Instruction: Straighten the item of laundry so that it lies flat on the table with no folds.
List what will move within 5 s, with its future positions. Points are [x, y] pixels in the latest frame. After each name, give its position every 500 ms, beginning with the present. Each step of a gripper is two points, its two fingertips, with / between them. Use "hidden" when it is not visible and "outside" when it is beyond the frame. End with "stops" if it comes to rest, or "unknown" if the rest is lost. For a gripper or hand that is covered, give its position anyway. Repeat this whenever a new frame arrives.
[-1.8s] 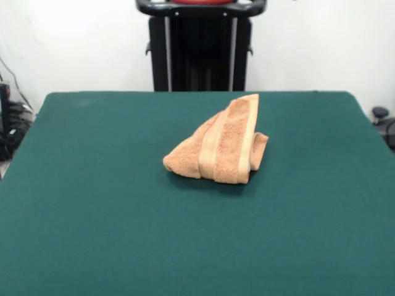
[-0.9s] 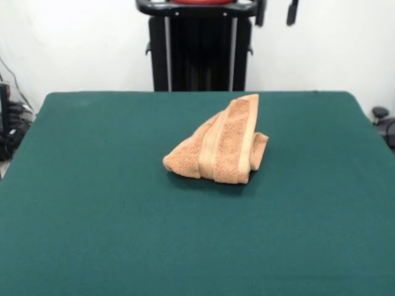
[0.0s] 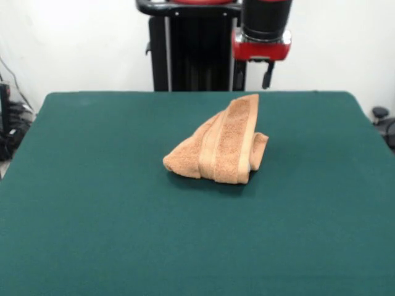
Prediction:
gripper: [265, 91]/[244, 90] [263, 55]/[241, 54] [258, 57]/[236, 55] [262, 55]/[239, 52] [277, 66]/[254, 63] [260, 89]/[236, 85] [260, 102]/[238, 97] [273, 104]/[250, 100] [270, 114]/[248, 110] [266, 114]/[244, 110] [266, 111]/[242, 107]

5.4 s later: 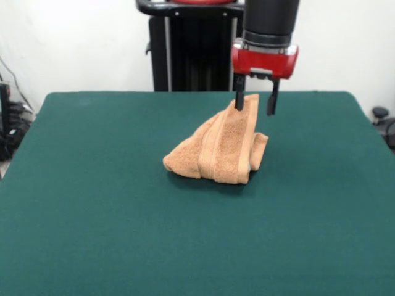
gripper: [268, 114]/[245, 111] [261, 125]/[240, 121] [252, 128]/[231, 124] [251, 127]/[230, 124] [253, 127]/[232, 124] [253, 126]/[232, 124] [256, 124]/[236, 122] [258, 122]/[237, 120] [257, 122]/[236, 120] [248, 123]/[240, 122] [243, 124]/[243, 124]

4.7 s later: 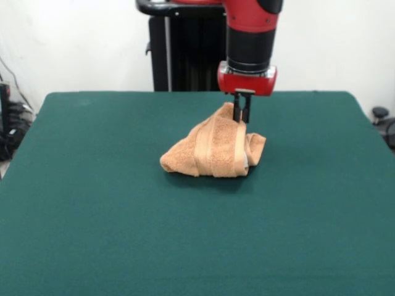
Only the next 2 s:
orange towel: [217, 147] [217, 148] [225, 143] [229, 139] [231, 138]
gripper: [243, 123]/[243, 123] [243, 125]/[243, 125] [248, 114]/[248, 114] [257, 83]/[257, 83] [240, 86]/[240, 86]

